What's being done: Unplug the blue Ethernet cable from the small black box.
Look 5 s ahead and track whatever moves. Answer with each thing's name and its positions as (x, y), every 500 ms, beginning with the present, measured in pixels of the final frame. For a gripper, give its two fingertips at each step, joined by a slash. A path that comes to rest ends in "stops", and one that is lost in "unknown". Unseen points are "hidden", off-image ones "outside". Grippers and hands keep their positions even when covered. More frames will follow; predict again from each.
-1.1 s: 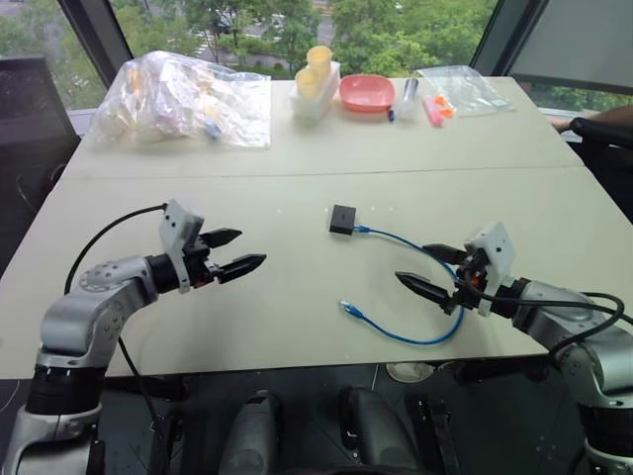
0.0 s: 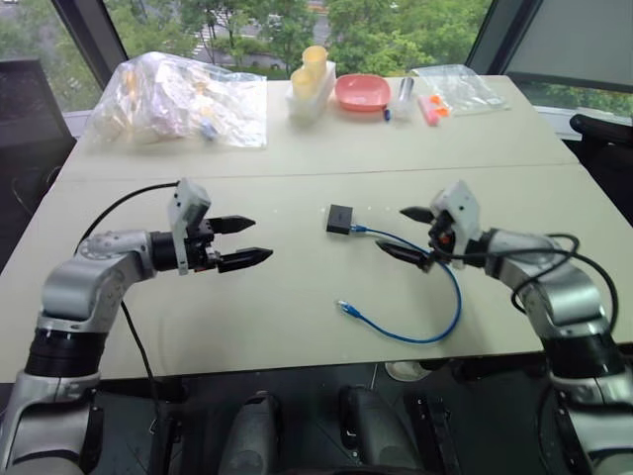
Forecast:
small black box: (339, 220) (339, 220) (343, 209) (339, 177) (330, 153) (325, 158) (309, 156) (304, 152) (315, 157) (315, 161) (310, 156)
blue Ethernet cable: (459, 300) (459, 300) (458, 291) (452, 261) (445, 238) (442, 241) (430, 241) (444, 226) (453, 230) (461, 232) (464, 225)
left gripper: (256, 223)/(274, 252) (255, 225)/(271, 256) (249, 209)/(268, 236) (265, 165)/(283, 181) (304, 142)/(317, 149) (313, 142)/(321, 150) (300, 141)/(308, 146) (297, 137)/(303, 136) (307, 141)/(313, 140) (307, 144)/(313, 143) (302, 139)/(308, 138)
right gripper: (375, 242)/(400, 211) (339, 243)/(353, 218) (351, 222)/(354, 217) (352, 190)/(353, 184) (345, 168)/(346, 158) (343, 178)/(351, 164) (346, 190)/(374, 175) (341, 171)/(345, 187) (331, 166)/(335, 180) (337, 163)/(340, 174) (334, 159)/(336, 168)

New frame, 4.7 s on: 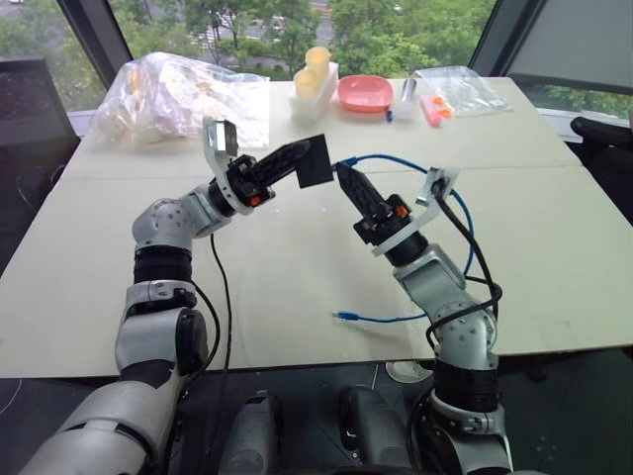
small black box: (313, 161) (308, 152) (312, 159) (315, 163) (315, 162) (316, 169) (316, 170) (316, 170) (296, 164) (291, 177) (336, 180)
blue Ethernet cable: (472, 234) (459, 220) (454, 228) (452, 232) (453, 231) (455, 237) (454, 238) (462, 239) (485, 238) (508, 241) (477, 280)
left gripper: (305, 144)/(311, 143) (300, 136)/(306, 135) (304, 142)/(310, 141) (307, 146)/(313, 145) (307, 145)/(313, 144) (309, 152)/(315, 151) (310, 153)/(315, 152) (308, 153)/(314, 152) (288, 148)/(293, 147) (284, 162)/(291, 167) (330, 168)/(343, 179)
right gripper: (337, 163)/(338, 170) (332, 155)/(335, 166) (332, 163)/(335, 176) (331, 167)/(334, 180) (330, 167)/(333, 179) (336, 163)/(338, 180) (334, 165)/(337, 180) (335, 169)/(337, 178) (367, 164)/(368, 171) (405, 165)/(405, 172) (388, 208)/(392, 208)

